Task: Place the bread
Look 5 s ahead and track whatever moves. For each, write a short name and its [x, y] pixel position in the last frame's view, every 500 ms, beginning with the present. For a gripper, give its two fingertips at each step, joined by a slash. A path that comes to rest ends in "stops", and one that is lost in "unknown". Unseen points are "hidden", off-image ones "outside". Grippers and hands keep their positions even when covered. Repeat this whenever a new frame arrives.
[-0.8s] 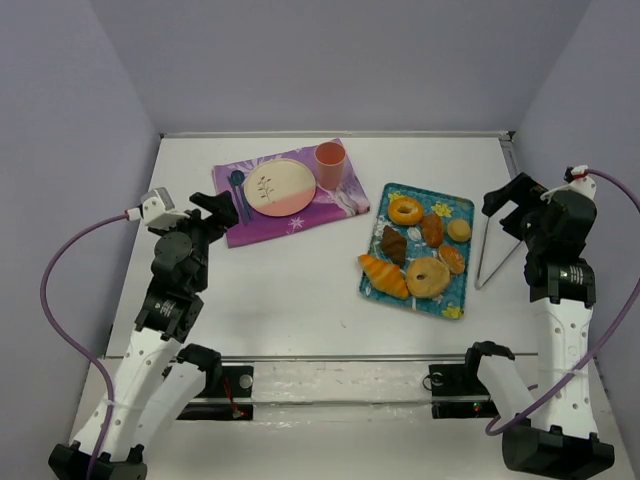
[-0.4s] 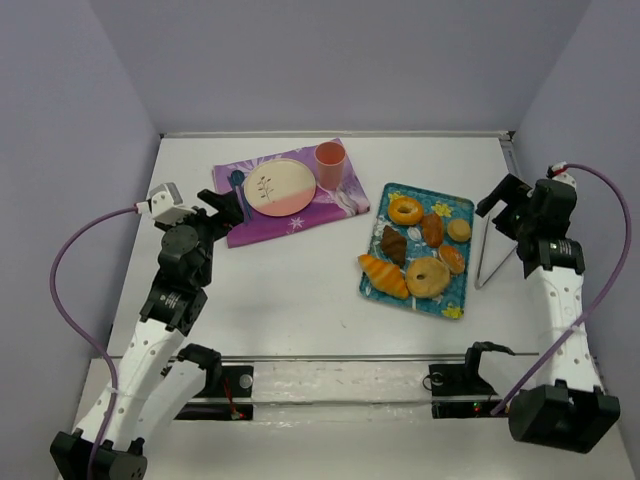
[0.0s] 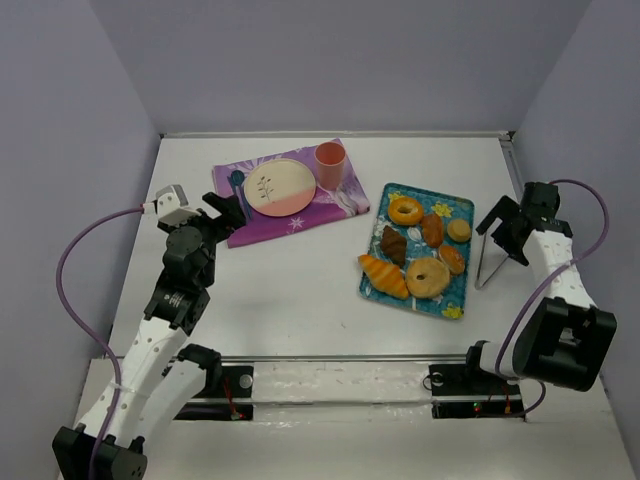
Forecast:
metal tongs: [498, 248] [498, 248] [498, 243] [507, 224] [480, 224] [460, 232] [446, 240] [402, 223] [349, 199] [296, 176] [298, 171]
oblong brown bread: [432, 229] [432, 229] [432, 229] [432, 229] [432, 229] [432, 229] [432, 229] [386, 211] [327, 187] [269, 164] [274, 179]
robot's left gripper: [204, 210]/[234, 195] [203, 212]/[234, 197] [200, 211]/[232, 195] [197, 210]/[228, 194] [195, 210]/[226, 194] [195, 210]/[225, 194] [193, 211]/[224, 195] [191, 212]/[222, 195] [198, 213]/[229, 197] [203, 216]/[232, 199] [204, 217]/[233, 199]
robot's right gripper: [481, 233]/[509, 254] [477, 255]/[506, 273] [482, 243]/[507, 258] [497, 235]/[505, 240] [476, 222]/[486, 227] [447, 235]/[464, 238] [441, 243]/[459, 244] [451, 240]/[456, 241] [392, 205]/[397, 203] [297, 182]/[301, 180] [293, 188]/[307, 181]

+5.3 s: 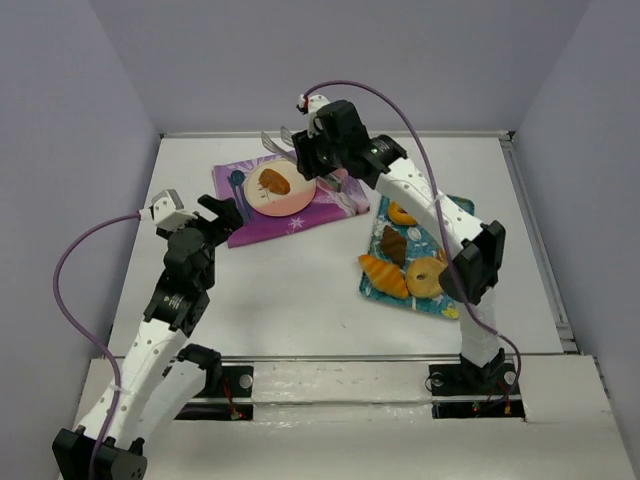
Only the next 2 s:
metal tongs: [300, 159] [444, 181] [479, 198] [489, 206] [496, 219]
robot's right gripper: [298, 169]/[313, 161] [432, 186]/[449, 188] [482, 220]/[497, 227] [470, 172]/[485, 172] [479, 230]/[508, 241]

